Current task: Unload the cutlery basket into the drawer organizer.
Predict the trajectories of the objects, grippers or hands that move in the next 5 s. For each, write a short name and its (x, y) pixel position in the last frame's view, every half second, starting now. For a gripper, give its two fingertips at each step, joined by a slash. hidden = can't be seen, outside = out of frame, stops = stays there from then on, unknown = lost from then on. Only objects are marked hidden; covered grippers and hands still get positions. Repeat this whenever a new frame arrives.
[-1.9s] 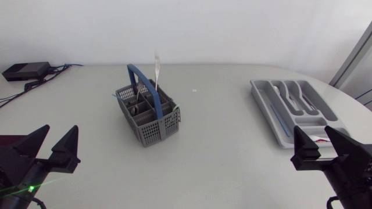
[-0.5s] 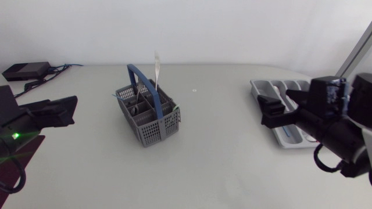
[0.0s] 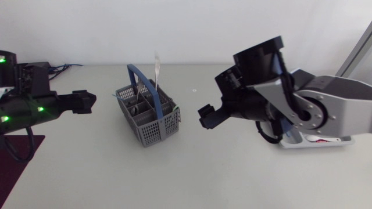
gray cutlery basket with blue handle: (148, 111) (148, 111) (148, 111) (149, 115) (170, 122) (175, 123) (175, 123) (175, 122) (176, 120) (175, 122) (174, 123)
blue chopstick: (128, 103) (128, 103) (128, 103) (130, 108) (151, 119) (156, 121) (156, 121) (157, 123) (160, 126) (161, 129) (162, 131)
small metal spoon: (136, 113) (136, 113) (136, 113) (140, 119) (167, 130) (173, 132) (173, 132) (178, 131) (185, 130) (187, 131) (188, 131)
small metal spoon: (138, 111) (138, 111) (138, 111) (142, 117) (168, 125) (175, 127) (175, 127) (179, 125) (185, 124) stops
metal fork: (138, 93) (138, 93) (138, 93) (139, 97) (159, 106) (163, 107) (163, 107) (163, 108) (162, 109) (160, 113) (159, 116)
metal table knife: (156, 80) (156, 80) (156, 80) (157, 82) (174, 88) (178, 89) (178, 89) (174, 90) (168, 91) (162, 94) (158, 96)
robot's left gripper: (72, 100)/(99, 98) (91, 104)/(111, 108) (90, 97)/(109, 102) (91, 99)/(110, 104) (91, 98)/(111, 104) (113, 107)/(127, 111) (137, 107)/(139, 107) (139, 113)/(140, 113) (141, 125)/(142, 126) (140, 134)/(141, 135) (131, 125)/(132, 127)
robot's right gripper: (201, 112)/(224, 98) (165, 112)/(184, 98) (150, 114)/(162, 105) (157, 113)/(160, 110) (191, 121)/(195, 118) (213, 122)/(220, 116) (213, 134)/(213, 133) (207, 127)/(207, 127) (211, 117)/(211, 117) (210, 115)/(210, 115) (214, 114)/(215, 113)

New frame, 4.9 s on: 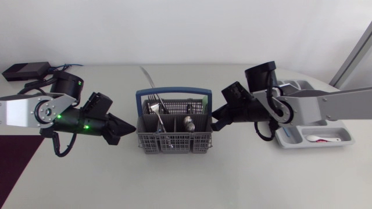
blue chopstick: (162, 131) (162, 131) (162, 131) (162, 131) (158, 127) (153, 123) (144, 100) (167, 110) (180, 115) (183, 115) (205, 112)
robot's left gripper: (135, 129)/(136, 130) (123, 112)/(129, 122) (150, 122)/(156, 135) (158, 123)/(163, 134) (160, 125)/(161, 126) (147, 113)/(147, 113) (141, 85)/(141, 85) (169, 88)/(169, 88) (180, 90)/(180, 91) (181, 91)/(181, 91) (176, 87)/(182, 91)
robot's right gripper: (212, 115)/(212, 115) (219, 119)/(229, 112) (215, 128)/(226, 117) (213, 130)/(224, 119) (212, 132)/(223, 121) (209, 134)/(220, 122) (200, 128)/(212, 114) (190, 132)/(203, 113) (182, 140)/(195, 120) (182, 134)/(188, 126) (183, 134)/(183, 133)

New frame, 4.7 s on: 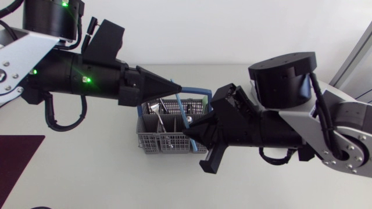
blue chopstick: (184, 115) (219, 110) (254, 106) (288, 105) (288, 107) (279, 115) (281, 120) stops
robot's left gripper: (181, 91)/(181, 91) (166, 66)/(178, 70) (135, 30)/(151, 27) (151, 81)/(169, 103) (150, 104)/(166, 131) (152, 116)/(165, 145) (154, 121)/(166, 151) (156, 123)/(168, 153) stops
robot's right gripper: (182, 133)/(185, 130) (186, 139)/(186, 139) (237, 126)/(237, 126) (282, 116)/(282, 116) (285, 117)/(286, 117) (278, 122)/(281, 122) (251, 102)/(264, 99) (204, 121)/(216, 115) (194, 133)/(203, 129) (189, 131)/(195, 129) (186, 132)/(188, 131)

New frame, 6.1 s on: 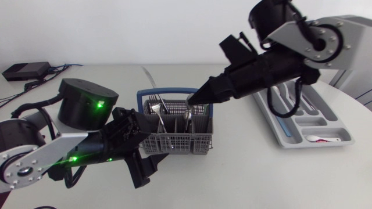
small metal spoon: (188, 115) (249, 116) (302, 118) (318, 125) (329, 133) (324, 138) (324, 138) hidden hidden hidden hidden
robot's left gripper: (157, 127)/(168, 156) (157, 129)/(169, 157) (164, 127)/(175, 156) (170, 126)/(181, 155) (171, 125)/(182, 154) (171, 125)/(183, 154) (175, 121)/(188, 148) (178, 110)/(193, 130) (182, 109)/(197, 126) (187, 110)/(198, 123) (193, 111)/(199, 118)
robot's right gripper: (188, 104)/(188, 104) (259, 92)/(259, 92) (308, 114)/(308, 114) (327, 124)/(327, 124) (326, 130)/(327, 130) (313, 142)/(320, 140) (313, 125)/(329, 120) (282, 134)/(297, 128) (275, 140)/(290, 134) stops

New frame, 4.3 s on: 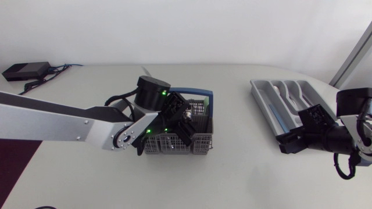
gray cutlery basket with blue handle: (176, 124) (176, 124) (176, 124) (176, 124) (176, 124) (175, 123) (175, 123) (173, 122) (167, 122) (163, 123) (159, 124)
metal table knife: (159, 96) (159, 96) (159, 96) (159, 96) hidden hidden hidden hidden (155, 95) (152, 95) (148, 96)
robot's left gripper: (185, 108)/(199, 124) (191, 111)/(199, 120) (190, 115)/(195, 121) (189, 122)/(193, 128) (192, 124)/(194, 128) (189, 127)/(190, 130) (185, 127)/(186, 130) (180, 128)/(181, 131) (172, 127)/(173, 130) (166, 121)/(169, 127) (167, 121)/(170, 131)
robot's right gripper: (275, 139)/(290, 133) (274, 140)/(289, 134) (274, 141)/(289, 135) (274, 142)/(289, 136) (274, 141)/(289, 136) (274, 144)/(288, 138) (274, 144)/(288, 138) (273, 144)/(288, 138) (272, 145)/(286, 139) stops

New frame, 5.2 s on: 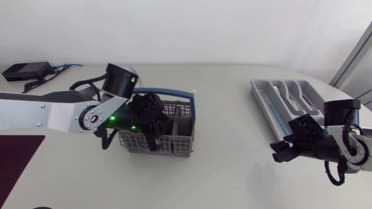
robot's left gripper: (169, 119)/(173, 129) (161, 114)/(167, 126) (148, 111)/(154, 123) (149, 113)/(153, 125) (148, 117)/(152, 130) (150, 128)/(154, 140) (153, 124)/(157, 134) (157, 129)/(160, 136) (158, 119)/(162, 127) (159, 114)/(162, 123) (159, 119)/(161, 129)
robot's right gripper: (269, 147)/(284, 140) (268, 147)/(282, 140) (267, 148)/(281, 140) (259, 147)/(273, 138) (226, 158)/(240, 140) (218, 157)/(232, 139) stops

